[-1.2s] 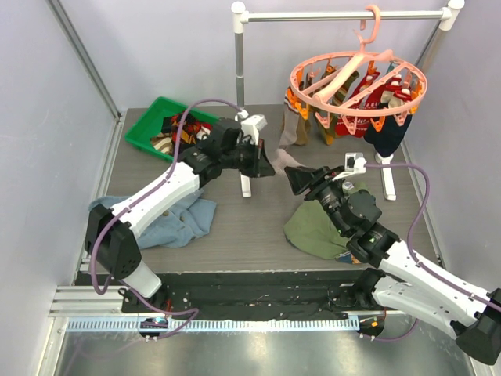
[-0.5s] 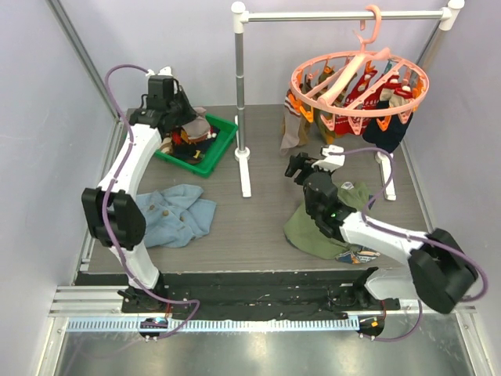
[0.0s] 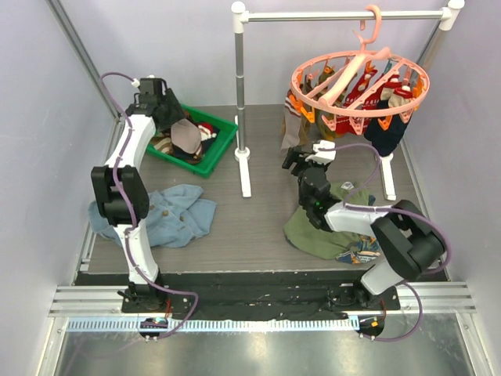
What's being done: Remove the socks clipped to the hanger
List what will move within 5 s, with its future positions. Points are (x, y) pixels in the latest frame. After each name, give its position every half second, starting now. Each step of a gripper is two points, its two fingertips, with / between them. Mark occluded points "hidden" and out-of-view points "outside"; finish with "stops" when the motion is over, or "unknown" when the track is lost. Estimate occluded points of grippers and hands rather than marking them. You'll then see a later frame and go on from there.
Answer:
pale pink sock with striped cuff: (290, 126) (290, 126) (290, 128) (279, 139) (279, 149) (279, 149) (279, 150) (276, 160) (273, 175) (278, 181) (281, 186)
robot's left gripper: (171, 125)/(185, 116) (167, 129)/(190, 116) (182, 128)/(207, 119) (204, 107)/(229, 104) (245, 95)/(269, 96) (271, 97)/(292, 98) (284, 101)/(302, 102) (294, 99)/(300, 99) (298, 96)/(300, 96) (275, 112)/(297, 113) (248, 151)/(268, 159)
robot's right gripper: (292, 148)/(314, 152) (288, 135)/(306, 137) (288, 135)/(288, 135) (277, 143)/(277, 143) (275, 155)/(275, 155) (276, 157)/(276, 156) (274, 158)/(274, 158) (275, 159)/(275, 159) (275, 161)/(275, 161) (283, 168)/(284, 168) (284, 173)/(284, 173)

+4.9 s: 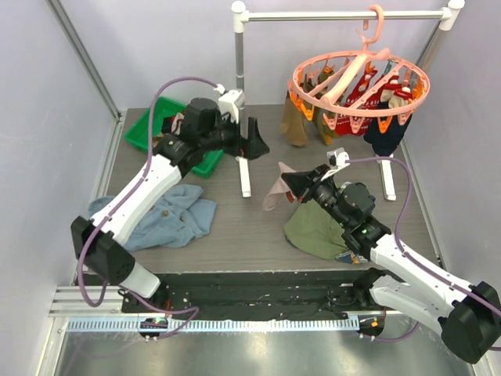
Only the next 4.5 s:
pale pink sock with striped cuff: (281, 186) (280, 181) (277, 183) (225, 159) (191, 133) (183, 131) stops
robot's left gripper: (248, 142)/(269, 149) (257, 180)/(271, 190) (270, 187)/(271, 187) (224, 158)/(224, 158) (171, 107)/(171, 106) (180, 139)/(181, 138) (155, 131)/(175, 118) (188, 126)/(210, 117) (216, 163)/(236, 169) (208, 163)/(229, 172)
robot's right gripper: (284, 173)/(285, 173) (281, 170)/(281, 170) (279, 173)/(280, 172) (284, 191)/(301, 183) (283, 200)/(301, 194) (284, 199)/(303, 194) (289, 194)/(311, 192) (299, 182)/(324, 186) (295, 176)/(319, 178) (295, 173)/(319, 173)

